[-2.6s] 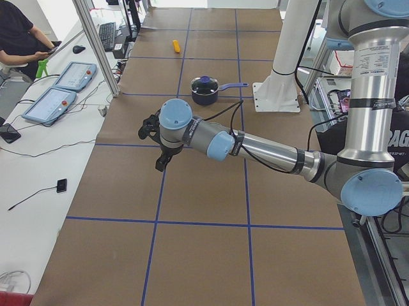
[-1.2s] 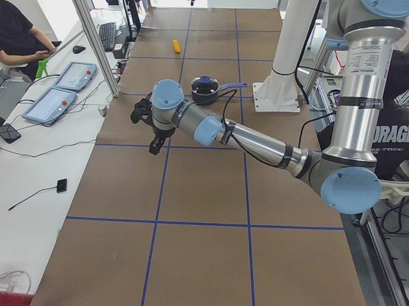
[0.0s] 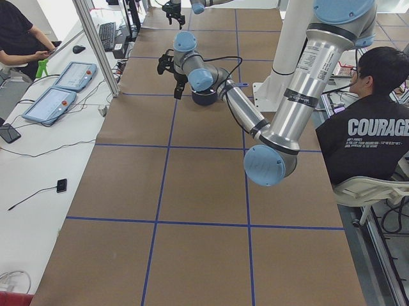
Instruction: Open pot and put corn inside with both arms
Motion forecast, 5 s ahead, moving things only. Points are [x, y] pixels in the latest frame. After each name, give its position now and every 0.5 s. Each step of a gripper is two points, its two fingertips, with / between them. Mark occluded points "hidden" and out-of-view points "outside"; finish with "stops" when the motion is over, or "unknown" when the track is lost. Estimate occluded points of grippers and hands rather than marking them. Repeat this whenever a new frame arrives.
yellow corn cob: hidden [176, 46] [176, 46] [176, 46] [176, 46] [176, 46] [176, 46] [176, 46] [174, 42] [172, 32] [173, 24]
robot's left gripper: [178, 99]/[184, 84] [195, 88]/[200, 75] [200, 83]/[204, 70] [200, 82]/[204, 69] [200, 81]/[204, 69] [200, 81]/[204, 69] [200, 81]/[204, 69] [200, 81]/[204, 68] [201, 81]/[204, 68] [200, 81]/[204, 68] [197, 78]/[200, 67]
robot's right gripper: [180, 29]/[171, 24] [176, 33]/[165, 29] [177, 40]/[167, 37] [179, 45]/[168, 42] [179, 47]/[168, 44] [180, 48]/[169, 45] [180, 49]/[171, 46] [179, 49]/[172, 47] [177, 49]/[172, 47] [169, 37]/[165, 35] [173, 24]/[171, 22]

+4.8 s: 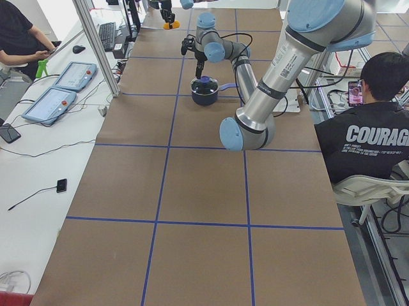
glass pot lid with blue knob: [204, 84] [204, 84] [204, 84] [204, 84] [204, 84] [204, 84] [204, 83] [204, 83] [203, 82] [199, 88] [194, 96]
yellow corn cob: [171, 25] [174, 22] [177, 19] [180, 17] [179, 17] [179, 17] [178, 17] [178, 18] [177, 20] [176, 28] [176, 38]
robot's left gripper: [198, 79]/[202, 67] [195, 79]/[199, 68] [197, 82]/[201, 72] [203, 85]/[206, 75] [205, 86]/[209, 76] [206, 86]/[208, 78] [206, 85]/[208, 78] [204, 82]/[207, 75] [203, 82]/[206, 74] [199, 88]/[203, 80] [193, 95]/[198, 87]
robot's right gripper: [170, 28]/[167, 27] [177, 20]/[176, 18] [178, 18]/[176, 17] [177, 19]/[176, 17] [177, 19]/[176, 17] [177, 19]/[176, 17] [177, 19]/[176, 17] [177, 19]/[175, 17] [175, 21]/[174, 19] [172, 28]/[172, 26] [172, 41]/[172, 38]

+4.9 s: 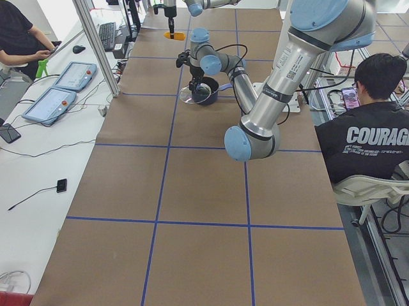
glass pot lid with blue knob: [195, 93] [188, 109] [183, 125] [179, 144] [175, 163] [174, 168] [174, 171] stops
yellow corn cob: [175, 36] [178, 49] [182, 61] [187, 70] [192, 78] [195, 81] [198, 82] [198, 83] [197, 83] [196, 84] [199, 87]
robot's left gripper: [194, 93]/[199, 86] [187, 107]/[192, 100] [180, 127]/[187, 119] [174, 152]/[182, 143] [172, 164]/[180, 155] [172, 170]/[180, 161] [171, 172]/[180, 163] [171, 172]/[180, 162] [171, 172]/[180, 162] [168, 171]/[179, 159] [167, 170]/[178, 158]
robot's right gripper: [172, 38]/[171, 36] [174, 53]/[174, 51] [178, 65]/[179, 63] [183, 74]/[184, 72] [188, 81]/[189, 78] [191, 83]/[191, 81] [193, 85]/[194, 82] [195, 85]/[195, 82] [196, 86]/[196, 83] [196, 86]/[197, 79] [200, 73]/[201, 66]

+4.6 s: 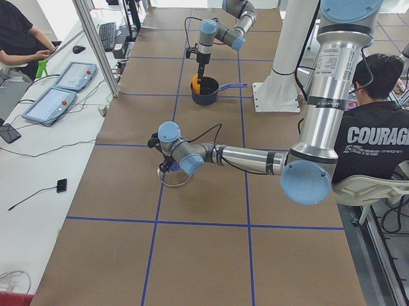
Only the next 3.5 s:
yellow corn cob: [196, 84] [200, 88] [203, 92] stops
robot's left gripper: [168, 171]/[179, 159] [167, 169]/[178, 157] [160, 169]/[172, 155] [152, 174]/[163, 157] [146, 184]/[158, 166] [142, 189]/[155, 170] [141, 190]/[153, 169] [138, 187]/[151, 167]
robot's right gripper: [198, 83]/[198, 77] [199, 68]/[200, 61] [190, 49]/[191, 42] [188, 28]/[187, 22] [188, 11]/[187, 6] [190, 5]/outside [192, 3]/outside [191, 2]/outside

